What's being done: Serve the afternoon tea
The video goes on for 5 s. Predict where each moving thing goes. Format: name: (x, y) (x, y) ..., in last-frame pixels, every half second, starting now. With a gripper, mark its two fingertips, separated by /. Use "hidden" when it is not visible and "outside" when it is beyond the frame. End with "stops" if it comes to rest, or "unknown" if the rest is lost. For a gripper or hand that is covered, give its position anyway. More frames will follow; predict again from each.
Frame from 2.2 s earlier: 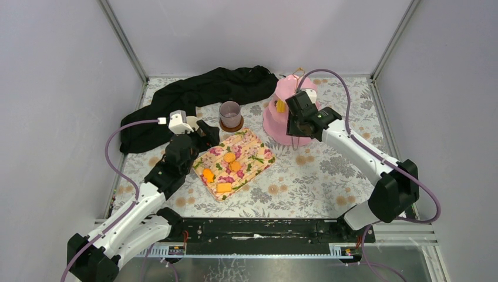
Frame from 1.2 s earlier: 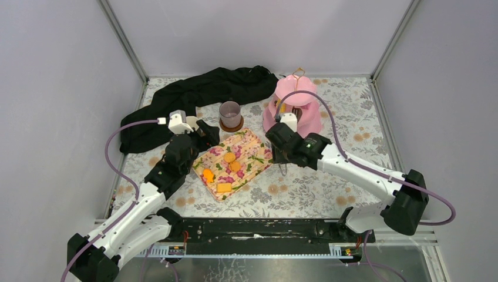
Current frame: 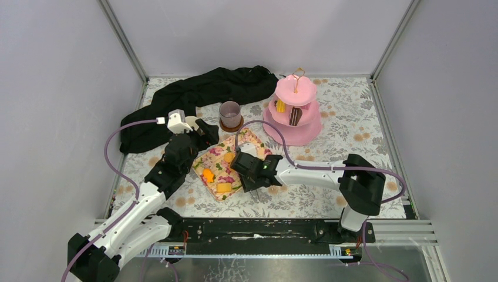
metal serving tongs: (251, 182) (244, 185) (244, 184) (243, 183) (243, 183) (243, 183) (244, 179) (250, 151) (259, 114) (271, 98) (280, 97)
robot's right gripper: (245, 187)/(254, 183) (240, 188)/(248, 184) (241, 188)/(249, 184) (242, 188)/(251, 184) (242, 187)/(249, 184) (242, 187)/(249, 184) (242, 185)/(249, 182) (239, 156)/(247, 154) (258, 113)/(267, 112) (270, 103)/(278, 103) (279, 101)/(287, 101)

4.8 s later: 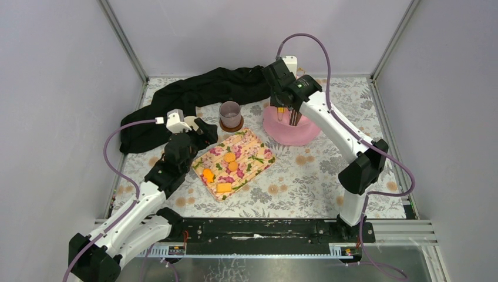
metal serving tongs: (279, 96) (281, 99) (283, 101) (285, 99) (268, 123) (261, 164) (248, 179) (244, 183) (242, 184) (247, 176) (252, 168)
robot's right gripper: (277, 101)/(285, 101) (278, 103)/(287, 104) (277, 106)/(288, 107) (279, 102)/(290, 103) (262, 127)/(272, 126) (256, 166)/(266, 163) (244, 183)/(253, 180) (242, 187)/(251, 183) (240, 189)/(249, 185) (238, 187)/(245, 184) (240, 184)/(246, 181)

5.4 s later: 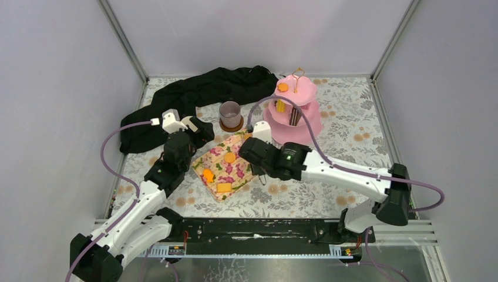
round orange biscuit: (248, 138) hidden hidden hidden hidden hidden hidden (304, 84) stops
metal serving tongs: (256, 160) (285, 135) (312, 110) (311, 98) (309, 95) (310, 96) (311, 97) (311, 100) (304, 116) (278, 145) (259, 159)
robot's right gripper: (253, 165)/(261, 163) (289, 126)/(297, 127) (308, 114)/(316, 116) (306, 103)/(313, 104) (303, 101)/(311, 102) (301, 101)/(311, 102) (301, 99)/(311, 101) (305, 103)/(314, 105) (295, 119)/(304, 120) (271, 148)/(279, 147) (248, 170)/(255, 167)

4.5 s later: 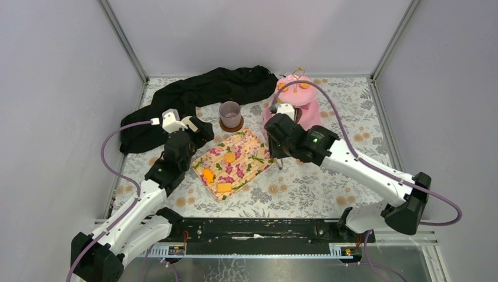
metal serving tongs: (276, 146) (258, 159) (243, 171) (241, 174) (239, 176) (237, 175) (235, 171) (235, 168) (238, 166) (247, 165) (265, 150)
robot's right gripper: (269, 150)/(278, 148) (247, 171)/(254, 168) (240, 177)/(248, 174) (239, 181)/(247, 177) (239, 183)/(248, 179) (235, 180)/(244, 176) (235, 179)/(244, 175) (234, 177)/(242, 174) (236, 174)/(243, 171) (244, 171)/(252, 168) (263, 154)/(271, 153)

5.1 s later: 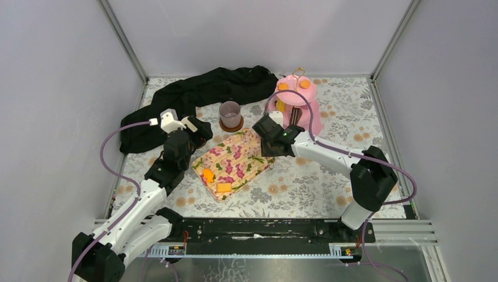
metal serving tongs: (268, 148) (275, 139) (277, 136) (276, 135) (276, 135) (278, 137) (279, 140) (259, 155) (233, 172) (223, 181) (219, 189)
robot's left gripper: (191, 133)/(208, 123) (191, 133)/(208, 123) (191, 133)/(208, 123) (191, 133)/(208, 123) (191, 133)/(208, 123) (191, 133)/(208, 123) (190, 132)/(208, 123) (189, 133)/(206, 123) (179, 138)/(196, 124) (175, 140)/(191, 125) (174, 141)/(190, 125)
robot's right gripper: (265, 152)/(273, 152) (270, 146)/(278, 146) (272, 140)/(279, 140) (271, 138)/(278, 139) (270, 138)/(279, 139) (271, 142)/(280, 143) (273, 143)/(282, 144) (256, 159)/(265, 157) (232, 176)/(240, 173) (222, 185)/(230, 181) (217, 194)/(225, 189)

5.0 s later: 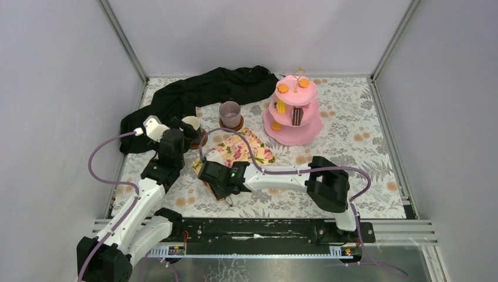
metal serving tongs: (219, 189) (218, 190) (217, 190) (219, 189) (230, 183) (255, 170) (282, 160) (306, 151) (310, 142) (313, 134) (313, 131)
robot's right gripper: (217, 194)/(225, 189) (218, 197)/(226, 192) (219, 197)/(224, 193) (219, 195)/(224, 192) (224, 192)/(230, 188) (254, 174)/(260, 172) (284, 162)/(290, 163) (301, 152)/(307, 155) (304, 141)/(309, 144) (306, 139)/(311, 141) (305, 135)/(312, 138)

